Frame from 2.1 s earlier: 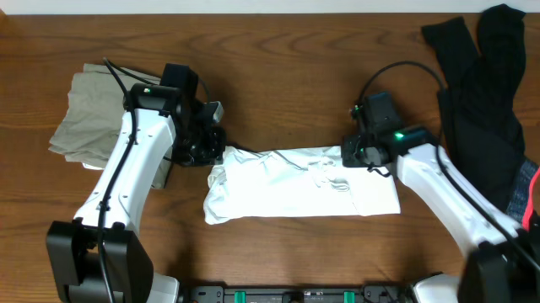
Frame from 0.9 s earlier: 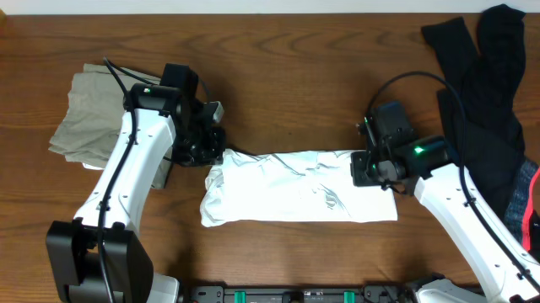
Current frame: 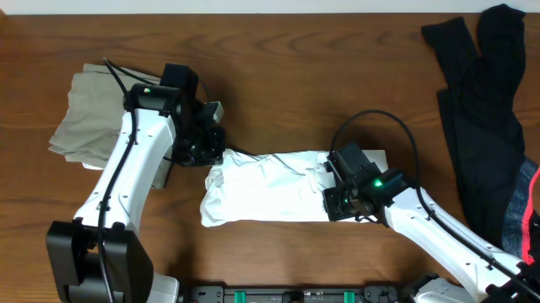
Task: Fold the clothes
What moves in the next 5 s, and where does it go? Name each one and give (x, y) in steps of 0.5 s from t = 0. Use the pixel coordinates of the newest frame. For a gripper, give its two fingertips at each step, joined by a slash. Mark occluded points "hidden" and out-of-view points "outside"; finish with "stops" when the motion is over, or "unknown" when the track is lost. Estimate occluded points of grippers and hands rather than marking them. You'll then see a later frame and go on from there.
white garment: (294, 186) (294, 186) (292, 184) (291, 183) (291, 183) (291, 183) (291, 183) (291, 183) (291, 183) (291, 183) (280, 181)
robot's left gripper: (221, 161)/(222, 161) (221, 161)/(222, 161) (221, 161)/(222, 161) (219, 162)/(223, 162) (216, 164)/(226, 164) (216, 165)/(226, 164) (215, 165)/(226, 164) (212, 165)/(229, 164) (205, 165)/(229, 163) (199, 183)/(225, 180) (209, 186)/(226, 184)
robot's right gripper: (326, 207)/(337, 205) (326, 206)/(328, 206) (316, 191)/(317, 191) (317, 200)/(324, 198) (321, 175)/(330, 173) (316, 201)/(322, 199) (313, 198)/(318, 196) (329, 179)/(339, 177) (342, 184)/(351, 183) stops

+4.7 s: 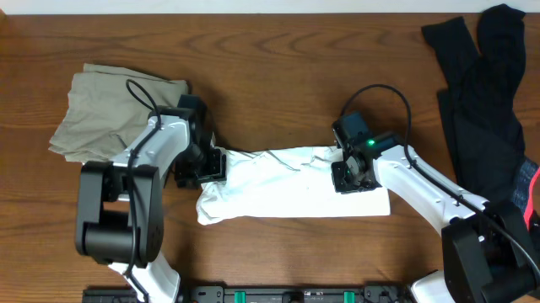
white garment: (291, 183) (272, 180) (252, 177) (259, 173) (285, 167) (299, 172) stops
robot's left gripper: (199, 185)/(225, 182) (222, 187)/(223, 187) (188, 177)/(189, 177) (195, 164)/(196, 164) (275, 148)/(276, 148) (321, 164)/(322, 164) (323, 170)/(340, 174) (250, 145)/(267, 144) (252, 155)/(269, 154) (253, 191)/(269, 191) (254, 214)/(264, 215)
robot's right gripper: (343, 185)/(352, 184) (343, 185)/(351, 184) (346, 171)/(354, 170) (392, 152)/(401, 154) (402, 156)/(411, 157) (402, 158)/(411, 159) (401, 158)/(410, 160) (359, 163)/(367, 163) (318, 180)/(325, 178) (332, 181)/(340, 180) (324, 149)/(334, 147)

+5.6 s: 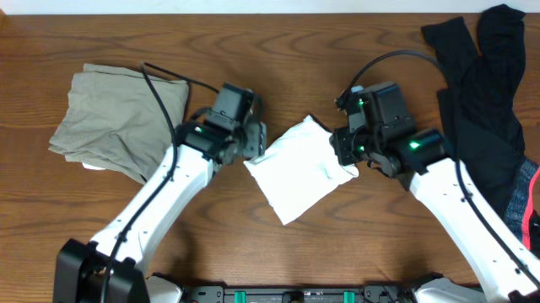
white garment: (300, 169) (300, 169) (301, 161) (303, 159) (304, 163) (303, 163) (302, 163) (302, 163) (302, 165) (259, 145) (190, 110)
robot's left gripper: (231, 132)/(260, 134) (247, 143)/(272, 145) (247, 193)/(269, 195) (249, 208)/(266, 210) (233, 169)/(260, 175) (241, 139)/(272, 148) (263, 148)/(288, 155) (271, 152)/(294, 157) (290, 168)/(293, 168) (251, 161)/(253, 161) (170, 108)/(172, 108)
robot's right gripper: (331, 142)/(341, 139) (313, 175)/(322, 173) (304, 157)/(320, 153) (312, 157)/(326, 152) (324, 141)/(344, 132) (325, 157)/(343, 152) (318, 164)/(334, 159) (317, 163)/(333, 159) (318, 163)/(332, 160) (331, 160)/(347, 157) (366, 146)/(387, 143)

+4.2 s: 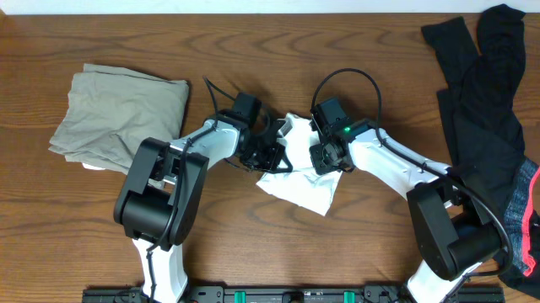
white garment: (301, 166) (232, 131) (162, 96) (137, 96) (114, 93) (88, 74) (93, 88) (88, 102) (89, 109) (90, 116) (89, 116)
folded khaki-grey garment: (121, 123) (121, 123) (120, 124) (110, 127) (101, 129) stops
robot's left gripper: (287, 169)/(289, 169) (216, 137)/(218, 138) (143, 105)/(145, 105) (94, 118)/(96, 117) (100, 106)/(102, 105) (86, 80)/(88, 79) (87, 82)/(89, 81) (55, 121)/(86, 101) (75, 110)/(80, 107) (98, 123)/(99, 123) (113, 121)/(124, 108)
robot's right gripper: (318, 165)/(332, 161) (350, 138)/(368, 135) (366, 148)/(387, 145) (365, 148)/(386, 146) (365, 148)/(386, 146) (365, 149)/(386, 146) (364, 149)/(386, 146) (365, 150)/(387, 147) stops

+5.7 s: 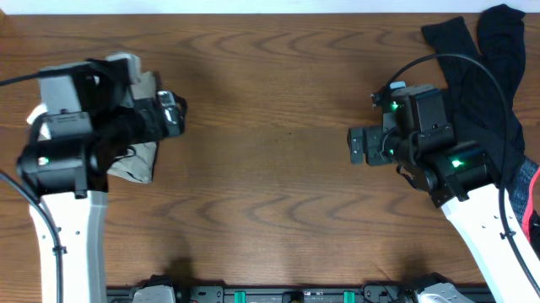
robot's left gripper: (140, 110)/(185, 104) (150, 119)/(195, 115) (138, 143)/(188, 143) (137, 182)/(188, 185) (137, 183)/(189, 186) stops
robot's right gripper: (349, 135)/(395, 128) (373, 116)/(420, 116) (403, 164)/(454, 169) (400, 203)/(448, 210) (400, 212)/(448, 220) (412, 201)/(461, 206) (394, 171)/(441, 171) (386, 170)/(431, 168) (388, 171)/(435, 166) stops

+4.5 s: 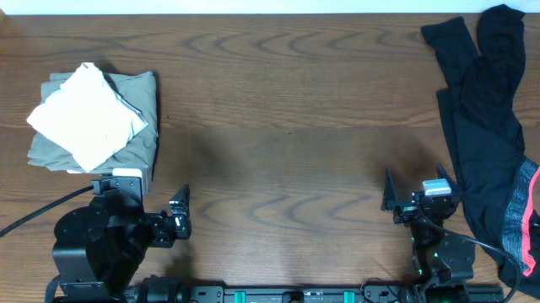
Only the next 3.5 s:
robot's left gripper: (137, 183)/(189, 187) (136, 187)/(187, 190) (148, 194)/(193, 194) (145, 172)/(190, 171) stops

